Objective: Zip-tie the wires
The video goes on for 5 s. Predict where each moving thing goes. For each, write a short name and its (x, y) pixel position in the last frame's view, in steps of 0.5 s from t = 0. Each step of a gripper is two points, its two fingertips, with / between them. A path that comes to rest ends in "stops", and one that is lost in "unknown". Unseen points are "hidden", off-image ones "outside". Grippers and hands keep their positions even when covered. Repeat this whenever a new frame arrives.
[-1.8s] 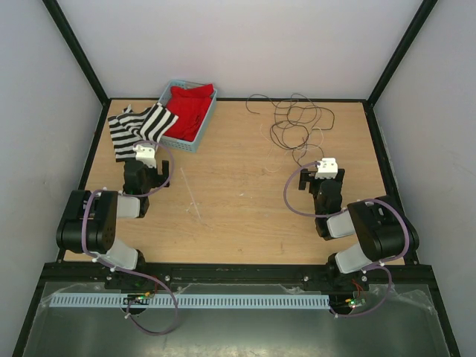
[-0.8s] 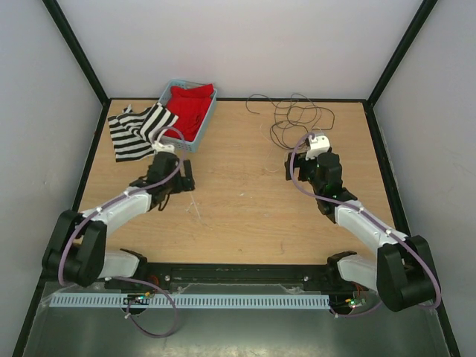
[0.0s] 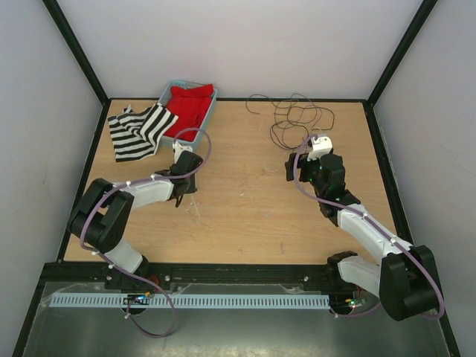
white zip tie: (191, 194) (171, 187) (171, 187) (171, 187) (171, 187) (171, 187) (171, 187) (171, 187) (171, 187) (171, 187) hidden
white wire: (294, 131) (294, 131) (294, 131) (294, 131) (293, 129) (292, 120) (294, 108) (301, 105) (305, 108) (309, 112) (311, 113)
dark purple wire: (301, 135) (301, 135) (301, 135) (301, 135) (301, 137) (298, 148) (285, 153) (285, 157) (287, 160) (289, 162) (290, 164)
robot's left gripper: (183, 186)/(189, 186) (165, 178)/(166, 178) (158, 178)/(165, 172) (147, 161)/(165, 150) (147, 153)/(166, 145) (162, 109)/(181, 109) (224, 131)/(239, 144) (252, 142)/(265, 154) (270, 139)/(279, 150) (280, 144)/(288, 155) (294, 145)/(301, 157)
robot's right gripper: (286, 163)/(309, 159) (283, 167)/(305, 163) (270, 154)/(290, 150) (249, 136)/(267, 131) (257, 131)/(257, 131) (281, 56)/(281, 56) (305, 0)/(305, 0) (327, 3)/(327, 3) (334, 14)/(334, 14) (336, 24)/(336, 24) (334, 27)/(334, 27)

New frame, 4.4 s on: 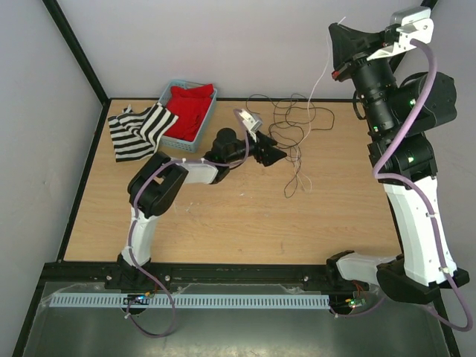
white wire: (309, 112) (311, 113) (313, 113) (316, 108) (318, 104) (316, 104) (315, 105) (315, 105) (309, 105) (308, 106) (306, 112)
dark purple wire: (289, 161) (290, 163) (291, 165) (290, 167) (289, 171) (290, 183) (294, 185) (295, 185) (295, 185) (293, 185) (284, 184)
robot's left gripper: (278, 143)/(286, 154) (291, 145)/(299, 157) (295, 139)/(295, 139) (267, 91)/(275, 102) (282, 133)/(290, 151) (301, 155)/(304, 172) (271, 146)/(280, 161) (276, 166)/(279, 178) (283, 171)/(285, 181) (289, 177)/(290, 181) (269, 178)/(269, 178)
robot's right gripper: (335, 23)/(335, 23) (334, 27)/(334, 27) (343, 37)/(343, 37) (337, 39)/(337, 39) (358, 8)/(358, 8) (353, 6)/(353, 6) (354, 8)/(354, 8) (350, 10)/(350, 10) (345, 13)/(345, 13) (344, 15)/(344, 15) (365, 12)/(365, 12)

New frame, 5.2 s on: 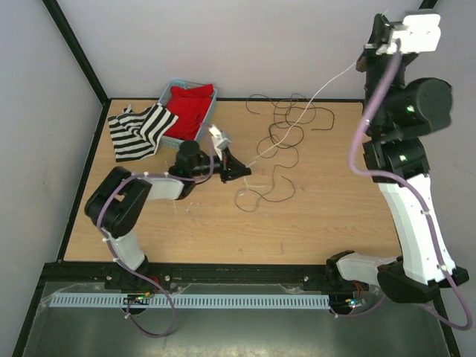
white wire: (302, 116) (297, 124) (292, 132) (273, 115) (269, 107) (271, 129) (272, 151) (271, 167) (267, 167) (267, 168) (243, 154)
dark purple wire: (269, 179) (252, 170) (236, 162) (211, 148) (190, 142) (211, 146) (232, 151) (248, 154) (247, 155) (247, 155) (268, 144)
robot's left gripper: (251, 171)/(251, 172) (208, 153)/(208, 153) (182, 143)/(182, 143) (140, 100)/(140, 100) (126, 86)/(127, 86) (214, 89)/(215, 89) (252, 98)/(252, 99) (268, 106)/(268, 107) (269, 111)/(270, 111) (270, 113)/(270, 113) (193, 89)/(193, 89)
robot's right gripper: (379, 14)/(379, 14) (423, 59)/(423, 59) outside outside outside (434, 132)/(434, 132) (355, 128)/(372, 135) (287, 138)/(297, 137) (257, 154)/(264, 153) (254, 157)/(259, 157) (306, 143)/(306, 143)

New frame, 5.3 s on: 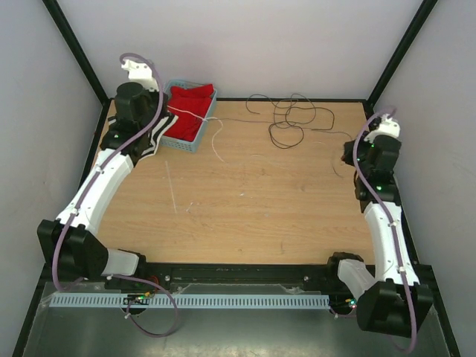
white wire: (221, 140) (215, 145) (212, 149) (210, 154) (219, 153) (228, 152) (234, 154) (224, 166) (215, 178) stops
dark purple wire: (289, 132) (301, 143) (306, 163) (311, 183) (310, 180) (309, 176) stops
robot's left gripper: (165, 95)/(165, 95) (156, 101)/(156, 101) (129, 102)/(130, 102) (192, 101)/(193, 101) (235, 100)/(235, 101) (247, 106)/(247, 106) (202, 88)/(203, 88) (178, 124)/(178, 124) (181, 131)/(182, 131) stops
robot's right gripper: (348, 144)/(348, 144) (398, 154)/(398, 154) (399, 162)/(399, 162) (327, 158)/(332, 160) (277, 150)/(293, 142) (224, 155)/(232, 143) (238, 154)/(238, 154) (254, 177)/(266, 166) (266, 151)/(281, 149) (266, 157)/(280, 156) (271, 153)/(278, 153)

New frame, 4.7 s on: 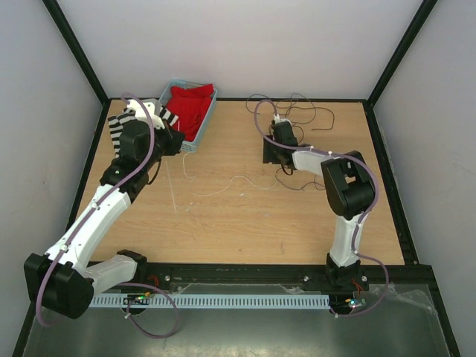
white wire: (215, 178) (215, 178) (231, 184) (247, 190) (257, 191) (259, 184) (260, 180) stops
robot's left gripper: (183, 133)/(183, 133) (182, 133)/(183, 133) (159, 146)/(159, 146) (161, 183)/(161, 183) (153, 195)/(161, 190) (141, 180)/(157, 169) (228, 148)/(244, 148) (269, 165)/(281, 166) (280, 174)/(290, 175) (290, 181)/(291, 181) (288, 179)/(289, 179)
robot's right gripper: (267, 158)/(280, 157) (277, 152)/(277, 152) (349, 126)/(349, 126) (390, 173)/(390, 173) (374, 184)/(382, 189) (362, 159)/(378, 167) (330, 160)/(344, 166) (328, 164)/(342, 169) (329, 165)/(343, 170) (330, 166)/(345, 171) (330, 178)/(341, 182)

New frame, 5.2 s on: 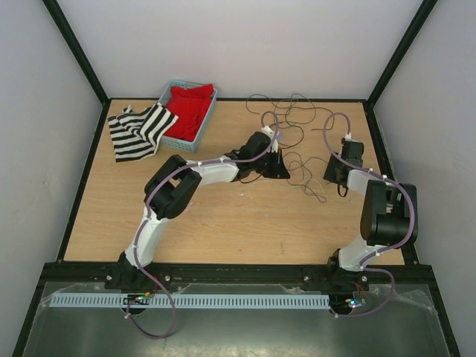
dark purple wire: (306, 175) (297, 167) (286, 165) (273, 175) (262, 184) stops
robot's left gripper: (288, 176)/(289, 176) (284, 153)/(285, 153) (203, 137)/(204, 137) (186, 167)/(186, 167) (187, 178)/(187, 178) (188, 178)/(188, 177) stops
robot's right gripper: (327, 176)/(336, 178) (339, 177)/(339, 177) (371, 188)/(371, 188) (411, 184)/(411, 184) (365, 160)/(377, 167) (300, 175)/(315, 175) (296, 180)/(312, 178) (296, 184)/(311, 182) (297, 178)/(313, 175) (293, 174)/(306, 172) (291, 177)/(304, 174)

